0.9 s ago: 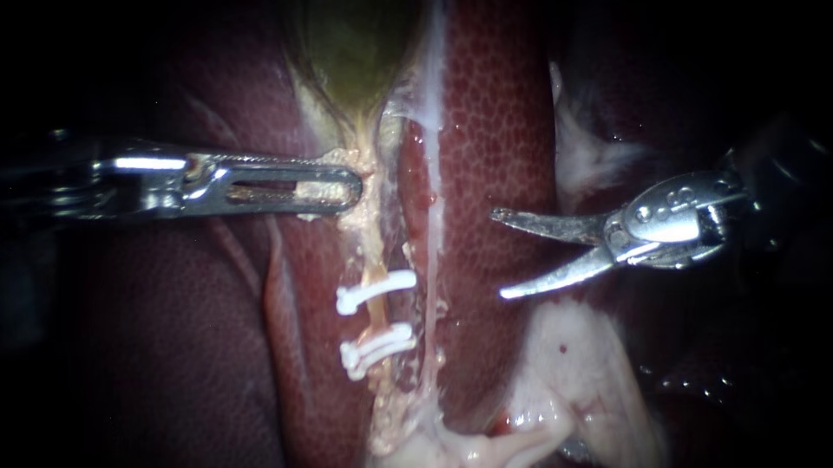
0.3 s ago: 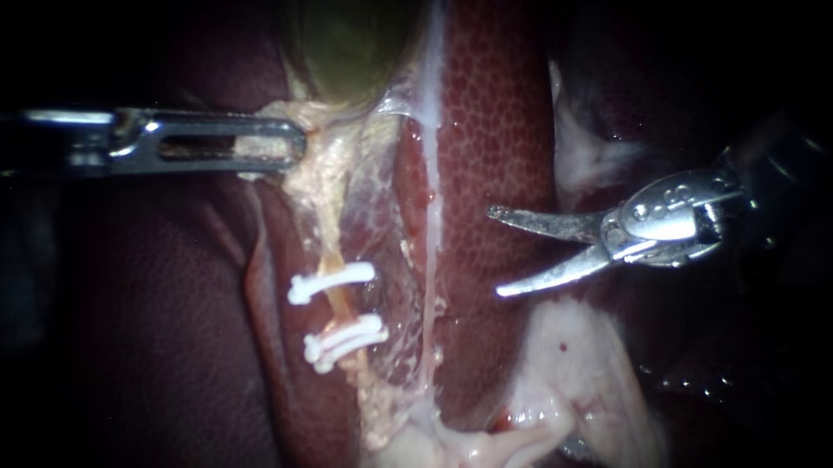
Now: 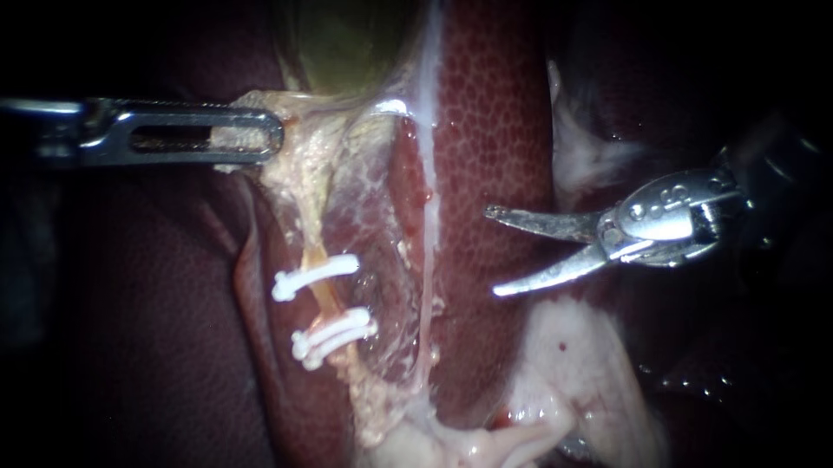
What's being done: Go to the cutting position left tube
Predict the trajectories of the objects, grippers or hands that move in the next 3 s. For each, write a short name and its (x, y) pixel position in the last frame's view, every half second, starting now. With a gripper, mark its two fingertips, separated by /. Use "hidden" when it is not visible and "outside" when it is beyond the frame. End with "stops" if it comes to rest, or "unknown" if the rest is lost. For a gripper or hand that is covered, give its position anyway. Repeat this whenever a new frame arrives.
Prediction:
left gripper: (284, 131)/(282, 140) (284, 133)/(282, 142) (286, 135)/(285, 144) (288, 137)/(287, 146) (291, 138)/(290, 147) (295, 139)/(293, 148) (298, 140)/(297, 149)
right gripper: (485, 211)/(495, 291) (442, 231)/(449, 308) (361, 270)/(358, 335) (339, 283)/(331, 346) (320, 290)/(306, 349) (301, 292)/(283, 348) (283, 294)/(260, 346)

